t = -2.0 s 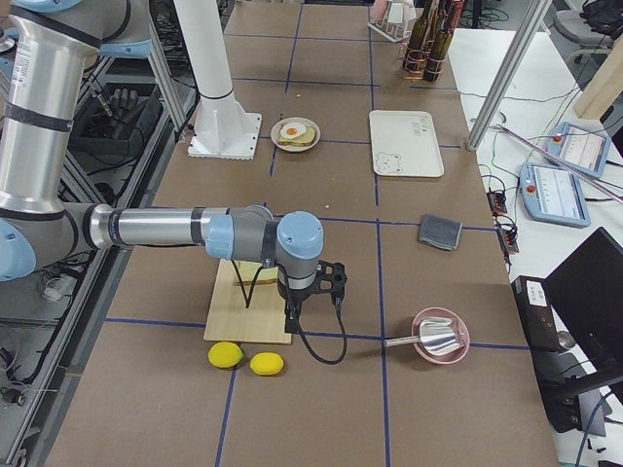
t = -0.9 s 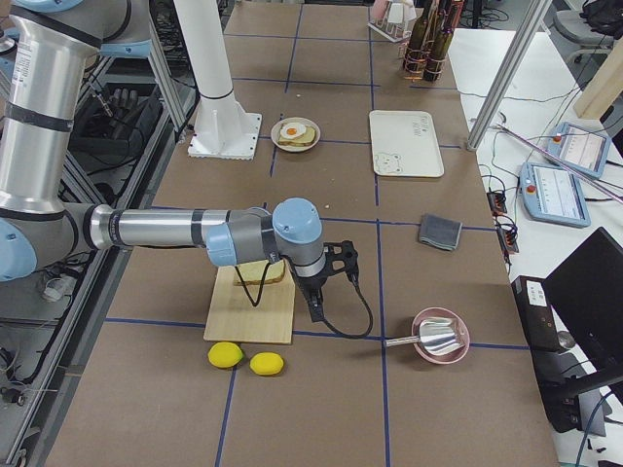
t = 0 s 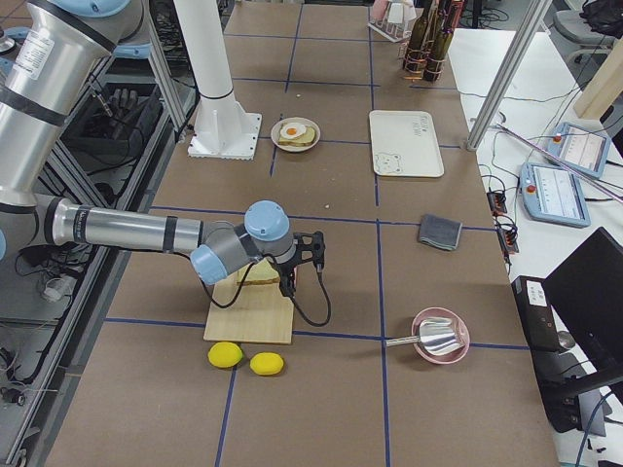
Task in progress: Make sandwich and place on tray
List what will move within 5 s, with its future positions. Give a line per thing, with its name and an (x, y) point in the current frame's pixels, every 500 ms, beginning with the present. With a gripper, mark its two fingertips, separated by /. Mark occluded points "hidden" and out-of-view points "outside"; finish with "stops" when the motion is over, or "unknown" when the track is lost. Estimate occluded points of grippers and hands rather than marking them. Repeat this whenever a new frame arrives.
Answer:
plain bread slice: (259, 271) (259, 271) (259, 271) (259, 271) (259, 271) (259, 271) (258, 268) hidden hidden hidden (301, 128)
robot's right gripper: (295, 260)/(294, 291) (274, 275)/(272, 305) (272, 276)/(270, 302) (272, 268)/(271, 290) (269, 269)/(268, 288) (267, 270)/(267, 273) (266, 264)/(266, 265) (273, 227)/(273, 228) (307, 171)/(307, 172) (310, 127)/(310, 128) (304, 130)/(304, 131)

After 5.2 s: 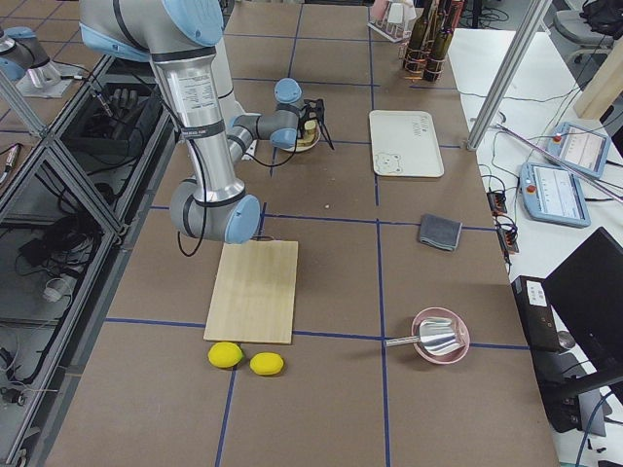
robot's left gripper: outside outside outside outside outside outside/(354, 3) (347, 36)/(336, 37) (327, 70)/(322, 72) (311, 101)/(310, 103) (300, 116)/(300, 118) (298, 120)/(298, 122)
robot's right gripper: (303, 132)/(303, 133) (302, 135)/(302, 136) (313, 132)/(313, 144) (339, 144)/(339, 163) (354, 191)/(358, 212) (333, 255)/(340, 283) (304, 287)/(306, 319) (294, 298)/(294, 331) (294, 300)/(293, 333) stops

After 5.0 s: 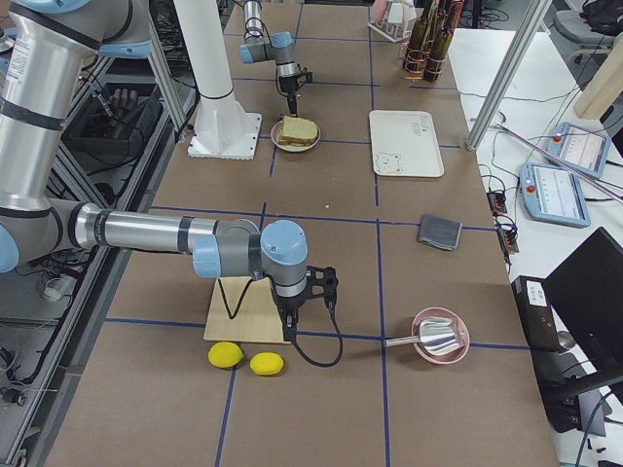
plain bread slice: (299, 129) (304, 128) (310, 126) (327, 126) (358, 131) (390, 135) (402, 137) stops
round white plate: (295, 134) (300, 133) (306, 132) (323, 133) (355, 136) (387, 139) (399, 141) stops
bread slice with fried egg: (296, 134) (301, 133) (307, 132) (324, 133) (356, 136) (388, 139) (400, 141) stops
robot's left gripper: (298, 120)/(298, 122) (298, 122)/(298, 122) (299, 121)/(299, 121) (330, 117)/(330, 117) (379, 117)/(379, 117) (400, 122)/(400, 123) (401, 122)/(401, 124) (399, 97)/(397, 105) (375, 60)/(369, 68) (363, 13)/(355, 21) outside
robot's right gripper: (293, 303)/(292, 336) (292, 304)/(291, 337) (292, 306)/(291, 339) (291, 311)/(289, 344) (291, 312)/(288, 346) (290, 313)/(288, 347) (290, 314)/(287, 348) (289, 316)/(285, 351) (291, 316)/(287, 350) stops

